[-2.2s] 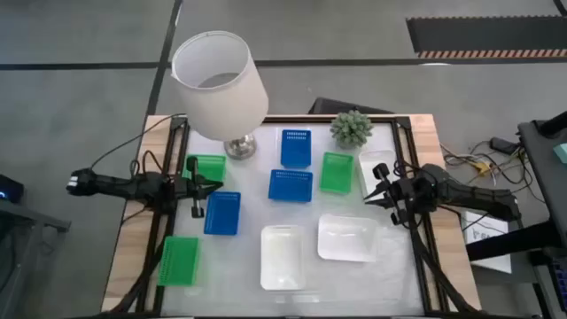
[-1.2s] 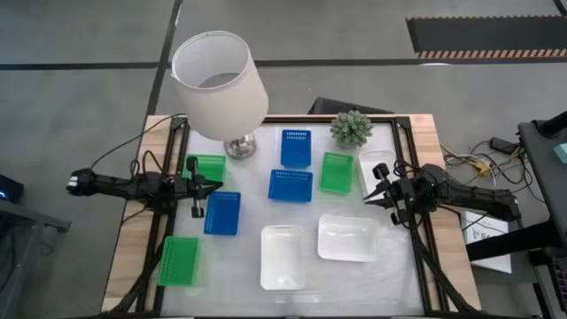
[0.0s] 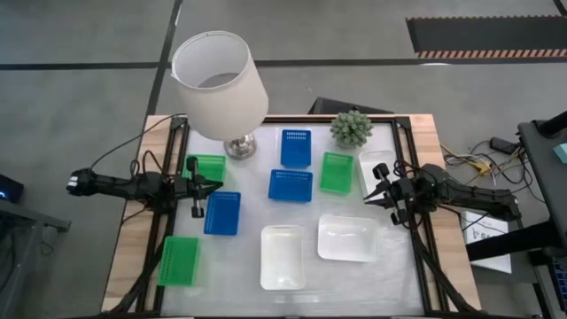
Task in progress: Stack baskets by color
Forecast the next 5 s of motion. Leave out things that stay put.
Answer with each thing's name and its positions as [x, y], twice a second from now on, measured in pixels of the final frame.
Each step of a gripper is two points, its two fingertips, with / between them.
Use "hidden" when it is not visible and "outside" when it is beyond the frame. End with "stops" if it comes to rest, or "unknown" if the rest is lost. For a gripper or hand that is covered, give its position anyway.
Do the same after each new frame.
robot's left gripper: [224, 185]/[224, 185] [224, 185]/[224, 185] [224, 185]/[224, 185] [224, 185]/[224, 185] [224, 185]/[224, 185] [223, 183]/[223, 183] [209, 178]/[209, 178] [212, 179]/[212, 179] [222, 177]/[222, 177] [225, 179]/[225, 179] [226, 180]/[226, 180]
robot's right gripper: [361, 204]/[360, 202] [361, 204]/[360, 202] [361, 204]/[360, 202] [361, 204]/[360, 202] [361, 204]/[360, 202] [361, 204]/[360, 202] [362, 180]/[362, 178] [363, 169]/[364, 167] [345, 165]/[345, 163] [310, 172]/[310, 170] [301, 181]/[301, 179]

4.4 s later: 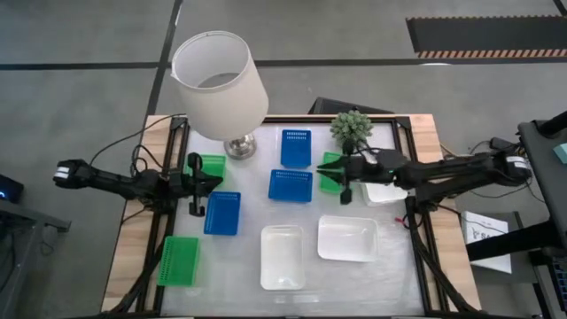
blue plastic basket: [291, 185] [291, 185] [291, 185] [291, 185] [291, 185] [291, 185] [291, 185] [291, 186] [291, 186] [289, 165] [295, 141]
robot's right gripper: [314, 170]/[314, 168] [301, 180]/[301, 178] [300, 188]/[299, 180] [294, 200]/[293, 189] [303, 205]/[300, 195] [311, 199]/[303, 191] [312, 197]/[304, 190] [309, 195]/[306, 193] [306, 199]/[306, 199] [290, 182]/[290, 182] [285, 153]/[285, 153]

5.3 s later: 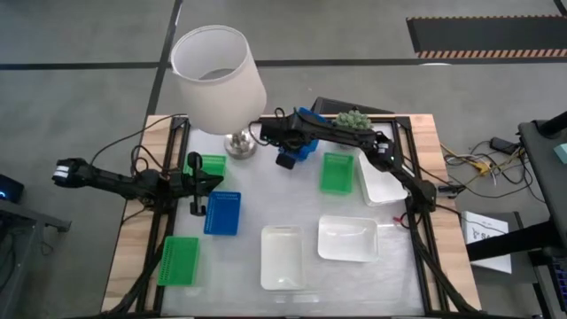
robot's left gripper: [226, 179]/[226, 179] [226, 179]/[226, 179] [222, 186]/[222, 186] [225, 189]/[225, 189] [225, 189]/[225, 189] [261, 194]/[261, 194] [291, 193]/[291, 193] [294, 165]/[295, 168] [295, 149]/[298, 160] [298, 146]/[301, 156] [300, 147]/[302, 155]
robot's right gripper: [294, 143]/[294, 143] [293, 143]/[294, 141] [291, 145]/[292, 141] [293, 155]/[294, 151] [303, 170]/[304, 168] [315, 178]/[315, 175] [338, 183]/[338, 180] [349, 182]/[349, 179] stops

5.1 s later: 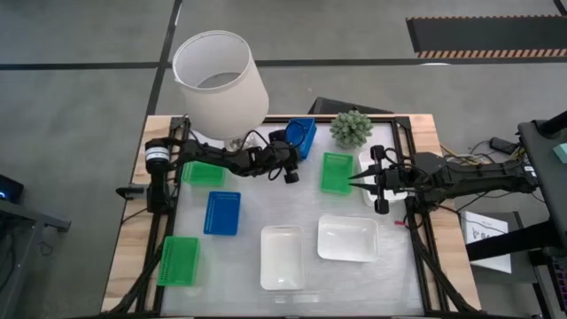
robot's left gripper: [300, 147]/[302, 154] [302, 148]/[302, 148] [304, 149]/[304, 149] [302, 147]/[302, 147] [302, 145]/[302, 148] [302, 146]/[303, 149] [300, 151]/[302, 161] [289, 189]/[290, 201] [269, 183]/[271, 195] [256, 171]/[259, 183] [254, 169]/[258, 180]
robot's right gripper: [348, 183]/[348, 180] [348, 183]/[348, 180] [348, 180]/[348, 177] [348, 180]/[348, 177] [348, 180]/[348, 177] [348, 180]/[348, 177] [347, 179]/[347, 175] [333, 172]/[333, 169] [315, 160]/[315, 158] [302, 163]/[299, 153] [298, 164]/[295, 153]

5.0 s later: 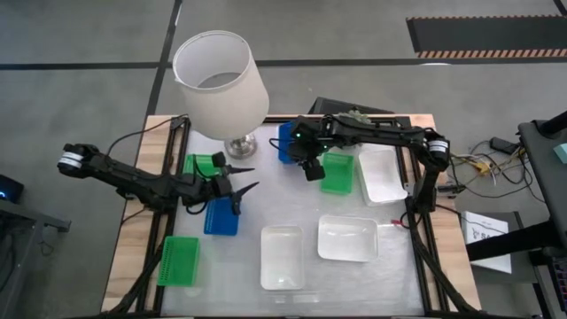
robot's left gripper: [254, 169]/[258, 180] [254, 167]/[258, 179] [254, 167]/[258, 178] [254, 167]/[258, 178] [254, 167]/[258, 178] [254, 167]/[258, 179] [254, 167]/[258, 179] [254, 167]/[258, 179] [265, 184]/[268, 194] [236, 200]/[243, 207] [231, 214]/[238, 221]
robot's right gripper: [298, 164]/[295, 153] [299, 162]/[297, 151] [294, 162]/[293, 151] [295, 155]/[295, 154] [296, 153]/[296, 153] [291, 153]/[291, 153] [293, 155]/[293, 153] [302, 161]/[302, 156] [311, 181]/[311, 176] [325, 179]/[325, 174] [330, 179]/[330, 174]

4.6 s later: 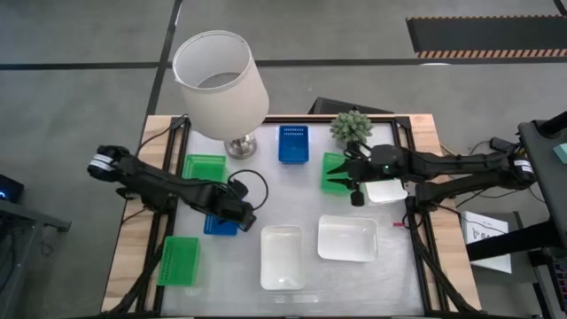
green plastic basket: [204, 170] [204, 170] [204, 170] [204, 170] [206, 168] [208, 165] [211, 164] [206, 243] [193, 251] [179, 259] [179, 261]
robot's left gripper: [238, 206]/[245, 212] [230, 210]/[237, 216] [226, 183]/[234, 189] [222, 168]/[229, 174] [222, 172]/[230, 177] [225, 174]/[225, 174] [226, 175]/[227, 175] [195, 262]/[195, 262] [169, 284]/[169, 284] [166, 283]/[166, 286] [173, 276]/[174, 287]

